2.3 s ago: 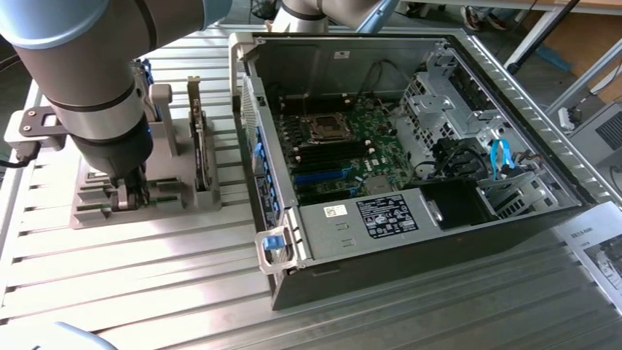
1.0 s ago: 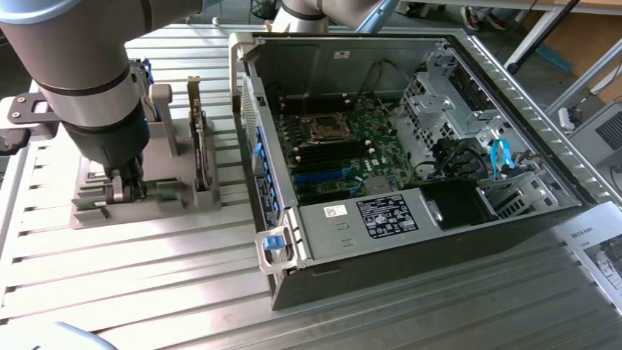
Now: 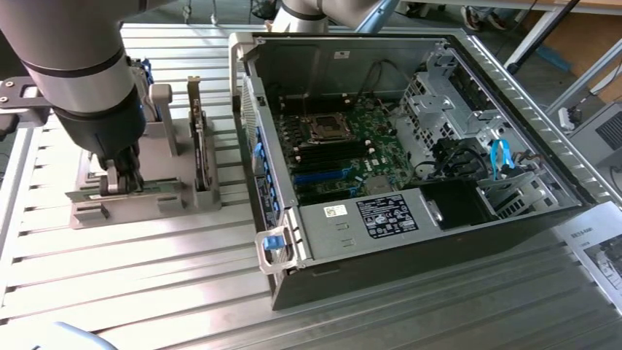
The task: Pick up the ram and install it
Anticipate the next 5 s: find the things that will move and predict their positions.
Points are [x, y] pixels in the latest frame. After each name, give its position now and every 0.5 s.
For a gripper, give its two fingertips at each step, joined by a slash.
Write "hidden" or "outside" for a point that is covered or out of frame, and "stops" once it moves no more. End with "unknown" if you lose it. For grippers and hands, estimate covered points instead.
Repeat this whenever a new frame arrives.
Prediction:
green RAM stick: [121, 192] [117, 188] [114, 184] [112, 180] [109, 176] [106, 170] [103, 165] [99, 159] [96, 154] [93, 149] [90, 144]
gripper: [134, 190]/[134, 191] [132, 185]/[132, 186] [130, 181]/[130, 182] [128, 177]/[128, 178] [126, 172]/[126, 173] [124, 167]/[124, 169] [121, 161]/[121, 162] [119, 155]/[118, 156] [117, 149]/[116, 151] [114, 143]/[114, 144] [111, 137]/[111, 138]

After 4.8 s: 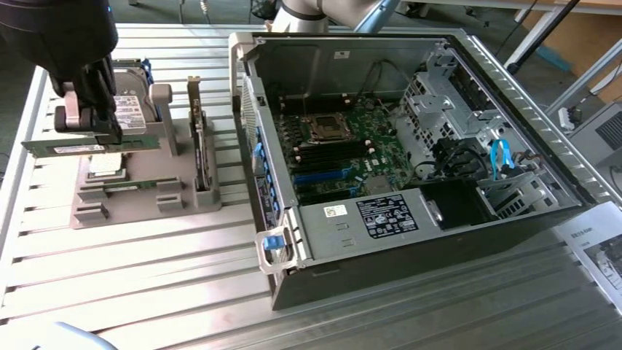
green RAM stick: [91, 146] [88, 140] [84, 135] [81, 129] [77, 124] [75, 121] [74, 121] [73, 120] [74, 119] [80, 118] [85, 117]
gripper: [112, 139]/[112, 140] [110, 133]/[110, 134] [107, 126]/[107, 128] [104, 120]/[104, 121] [102, 115]/[102, 117] [102, 114]/[101, 115] [101, 113]/[101, 114] [100, 111]/[100, 112] stops

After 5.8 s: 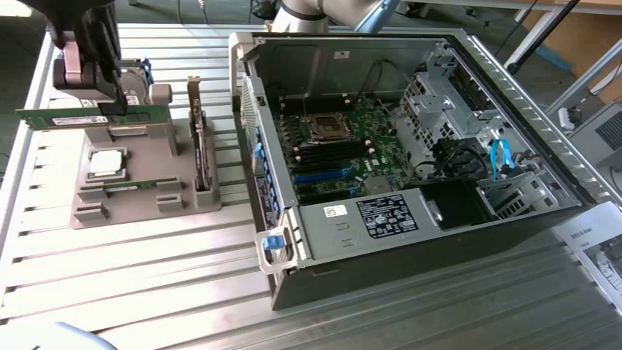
green RAM stick: [94, 117] [102, 116] [112, 115] [121, 115] [132, 114] [143, 114] [155, 113] [168, 112] [181, 111] [194, 111] [207, 110]
gripper: [118, 109]/[118, 110] [126, 108]/[126, 109] [135, 108]/[135, 109] [145, 107]/[145, 108] [155, 107]/[155, 108] [166, 106]/[166, 107] [178, 105]/[178, 106] [190, 104]/[191, 106] [204, 104]/[205, 105] [216, 103]/[217, 104] [228, 102]/[228, 103]

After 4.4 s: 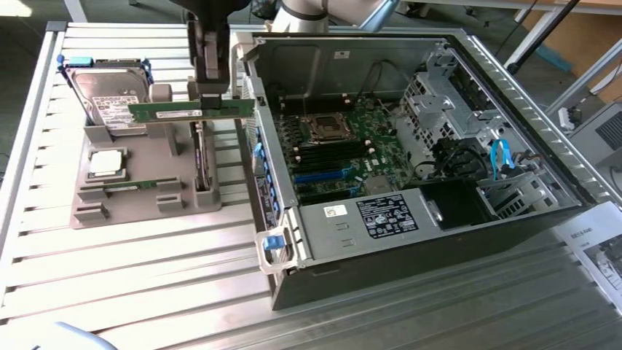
green RAM stick: [191, 111] [205, 110] [215, 109] [227, 108] [238, 107] [254, 106] [270, 105] [286, 104] [298, 103] [309, 103] [319, 102]
gripper: [214, 103]/[214, 104] [226, 102]/[226, 104] [236, 102]/[237, 103] [248, 101]/[248, 102] [258, 101]/[258, 102] [271, 100]/[271, 101] [297, 98]/[297, 99] [306, 98]/[306, 99] [315, 97]/[315, 98] [325, 97]/[325, 98] [335, 96]/[335, 97]

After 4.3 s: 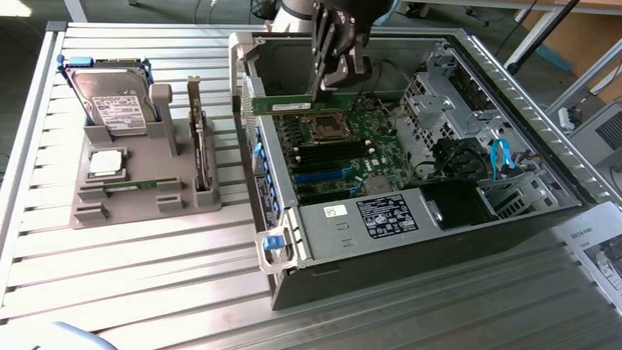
green RAM stick: [305, 103] [315, 102] [324, 102] [334, 101] [343, 101] [350, 101] [358, 100] [365, 100] stops
gripper: [320, 97]/[321, 98] [331, 96]/[332, 97] [341, 96]/[341, 97] [350, 95]/[350, 96] [359, 94]/[359, 95] [367, 94]/[367, 95] [375, 94]/[375, 94] [382, 93]/[382, 94] [387, 93]/[388, 94] stops

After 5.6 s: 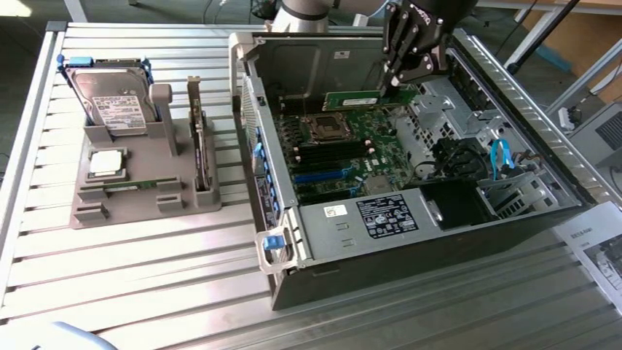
green RAM stick: [369, 99] [368, 96] [366, 93] [365, 91] [363, 88] [363, 88] [363, 89] [361, 92] [360, 95] stops
gripper: [386, 91]/[387, 92] [385, 89]/[385, 89] [383, 86]/[384, 87] [382, 83]/[382, 84] [380, 81]/[381, 82] [380, 80]/[380, 81] [379, 81]/[380, 82] [378, 85]/[378, 86] [376, 88]/[377, 89] stops

